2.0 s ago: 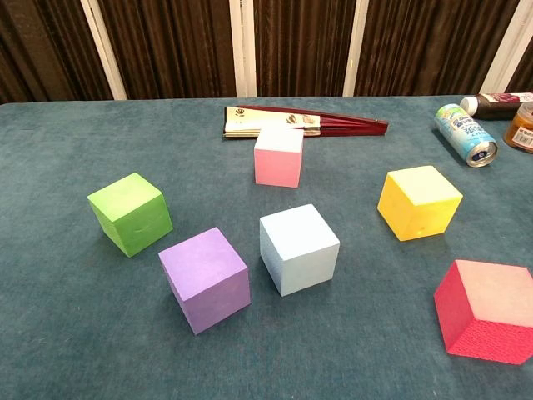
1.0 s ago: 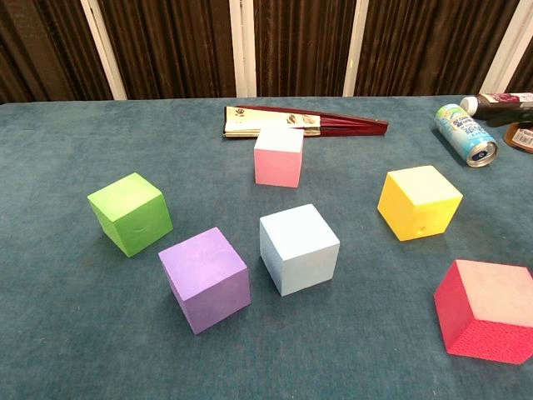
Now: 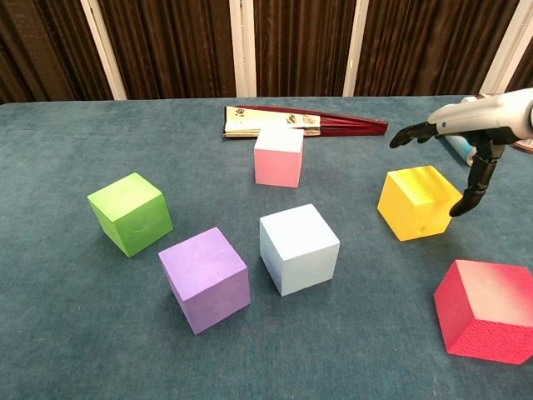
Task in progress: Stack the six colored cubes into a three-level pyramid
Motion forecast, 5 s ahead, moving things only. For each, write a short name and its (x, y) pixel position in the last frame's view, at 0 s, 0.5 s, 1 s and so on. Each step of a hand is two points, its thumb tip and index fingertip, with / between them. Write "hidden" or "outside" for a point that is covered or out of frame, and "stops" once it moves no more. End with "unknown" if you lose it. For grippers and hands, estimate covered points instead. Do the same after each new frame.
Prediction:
yellow cube: (419, 202) (419, 202) (419, 202) (418, 202) (416, 201) (417, 197) (421, 180) (394, 164) (356, 148) (341, 157) (327, 158)
right robot hand: (451, 214)/(391, 146) (458, 213)/(399, 161) (447, 213)/(395, 164) (439, 212)/(393, 168) (428, 206)/(392, 171) (428, 203)/(396, 168) (430, 185)/(400, 148) (396, 165)/(382, 130) (353, 149)/(348, 117) (338, 157)/(336, 125) (323, 158)/(322, 128)

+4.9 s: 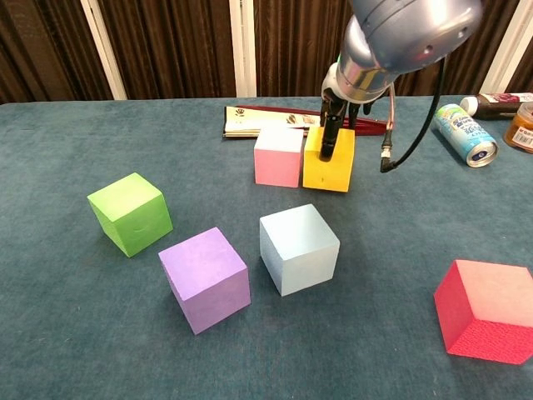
yellow cube: (328, 159) (324, 155) (321, 157) (321, 158) stops
right robot hand: (324, 159)/(323, 128) (320, 156)/(319, 125) (317, 159)/(314, 127) (316, 161)/(313, 128) (311, 162)/(309, 129) (313, 158)/(311, 126) (312, 162)/(309, 126) (311, 154)/(308, 122) (316, 150)/(311, 116) (345, 120)/(332, 80) (425, 100)/(409, 45)

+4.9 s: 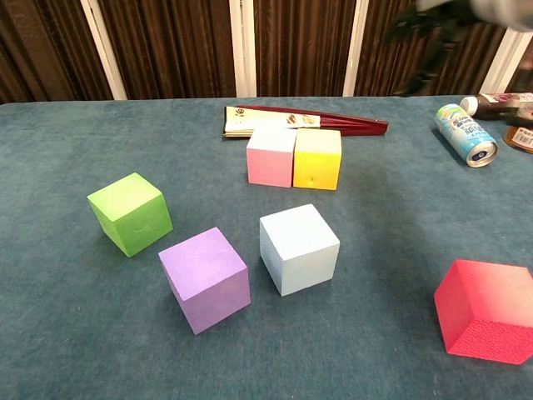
left robot hand: outside outside outside (5, 167)/(85, 93) (45, 188)/(128, 125) (72, 207)/(152, 146) (92, 216)/(164, 162) (101, 217)/(168, 169) (102, 219)/(169, 169) (98, 223)/(166, 175) (98, 222)/(160, 181)
right robot hand: (398, 94)/(386, 40) (531, 125)/(505, 65) outside outside outside outside outside outside outside outside outside

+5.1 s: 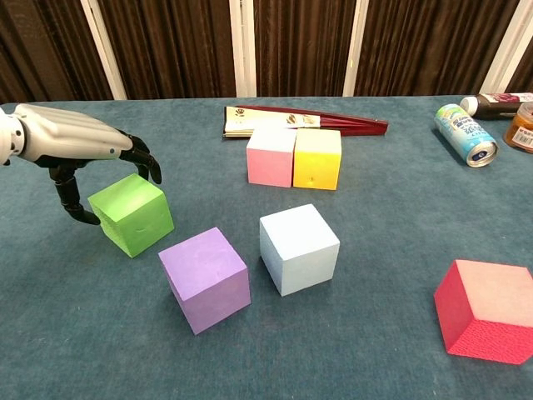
green cube: (132, 215) (129, 213) (127, 205) (129, 178) (146, 152) (177, 145) (201, 141) (216, 144) (224, 148) stops
left robot hand: (98, 222)/(159, 182) (99, 218)/(153, 181) (98, 209)/(146, 173) (103, 181)/(141, 145) (127, 154)/(152, 120) (164, 147)/(182, 115) (191, 143)/(206, 112) (207, 146)/(221, 115) (216, 149)/(229, 119) stops

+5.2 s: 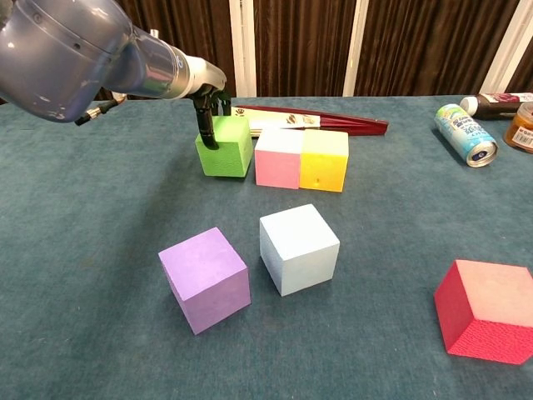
green cube: (224, 146) (232, 148) (233, 149) (235, 150) stops
left robot hand: (217, 148)/(227, 118) (224, 150)/(236, 118) (226, 151)/(238, 119) (228, 152)/(239, 120) (230, 154)/(242, 122) (231, 155)/(247, 119) (233, 139)/(253, 96) (146, 120)/(175, 69) (0, 108)/(40, 46) outside outside

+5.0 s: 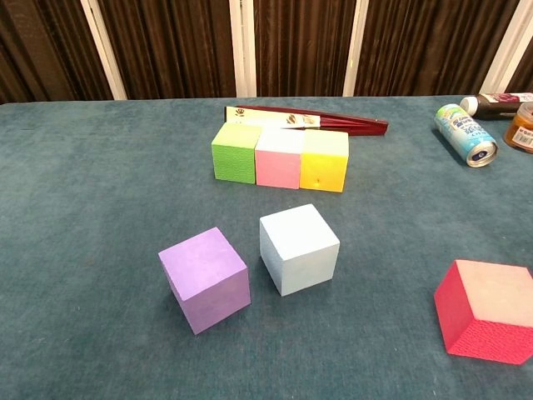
right robot hand: outside outside (531, 279)/(486, 190) (531, 304)/(459, 212) (515, 306)/(453, 214) (503, 317)/(451, 230) (500, 329)/(448, 241) (493, 329)/(445, 242) (491, 330)/(446, 248) (494, 331)/(452, 259) (495, 336)/(454, 266)

